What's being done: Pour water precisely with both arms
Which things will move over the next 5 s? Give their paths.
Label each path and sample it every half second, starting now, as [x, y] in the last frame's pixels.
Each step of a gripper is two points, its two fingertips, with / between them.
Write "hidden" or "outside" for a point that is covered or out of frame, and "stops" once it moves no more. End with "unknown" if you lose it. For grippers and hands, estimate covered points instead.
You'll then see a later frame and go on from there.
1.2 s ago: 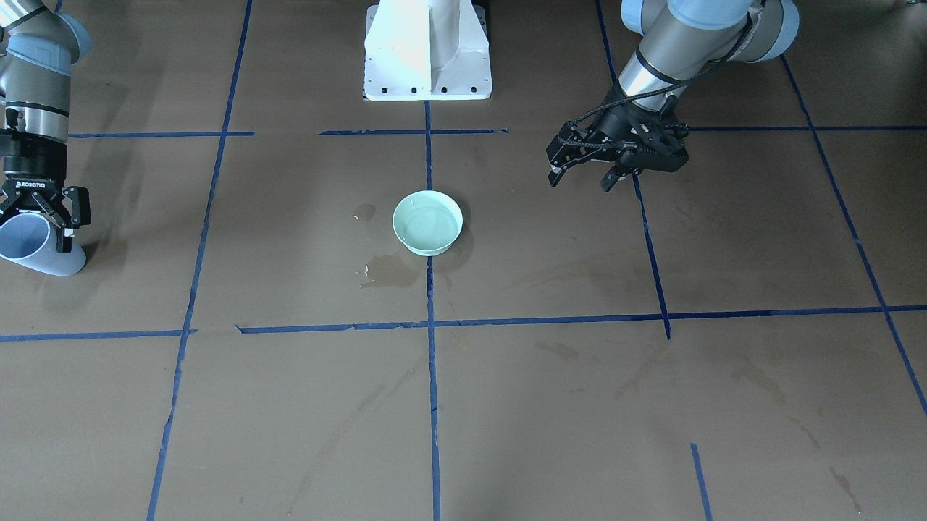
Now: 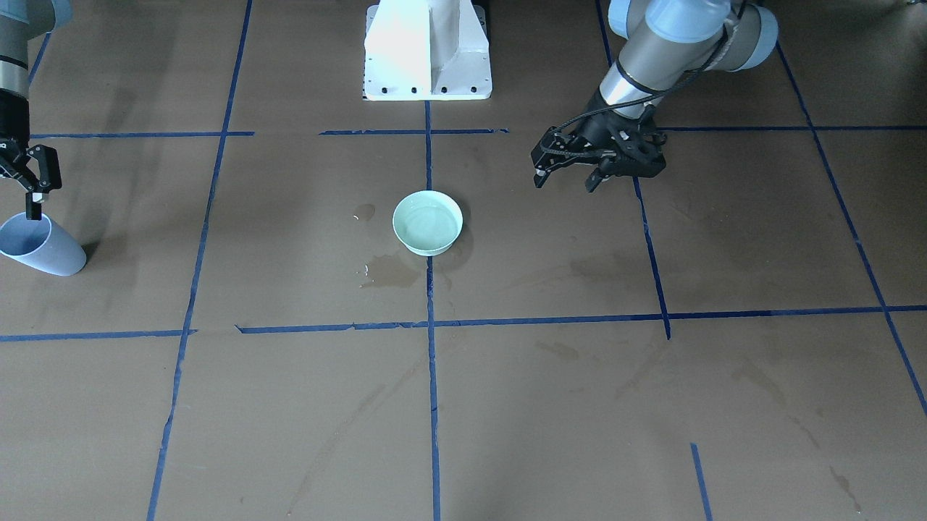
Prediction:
pale green bowl: [427, 223] [427, 223] [427, 223] [428, 223] [429, 223] [466, 218] [532, 209] [611, 207] [689, 204] [738, 205] [751, 209]
robot's left gripper: [584, 190]/[537, 186] [531, 199]/[483, 199] [496, 205]/[448, 209] [478, 209]/[437, 216] [464, 215]/[449, 218] [482, 217]/[481, 217] [565, 208]/[563, 208] [666, 205]/[665, 205] [741, 205]/[740, 205] [774, 211]/[773, 211] [793, 215]/[787, 215]
robot's right gripper: [35, 219]/outside outside outside outside outside outside outside outside outside stops

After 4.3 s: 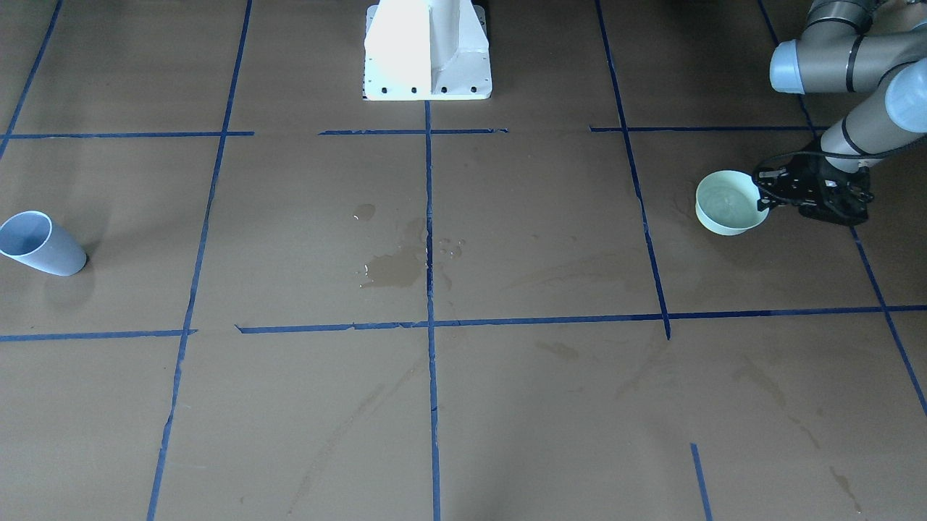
pale green bowl: [731, 203] [745, 207] [758, 211] stops
robot's left gripper: [764, 208]/[763, 208] [781, 213]/[780, 213] [823, 219]/[807, 218] [907, 204]/[860, 202] outside/[898, 155] outside/[926, 138] outside outside/[920, 102] outside/[914, 102] stops

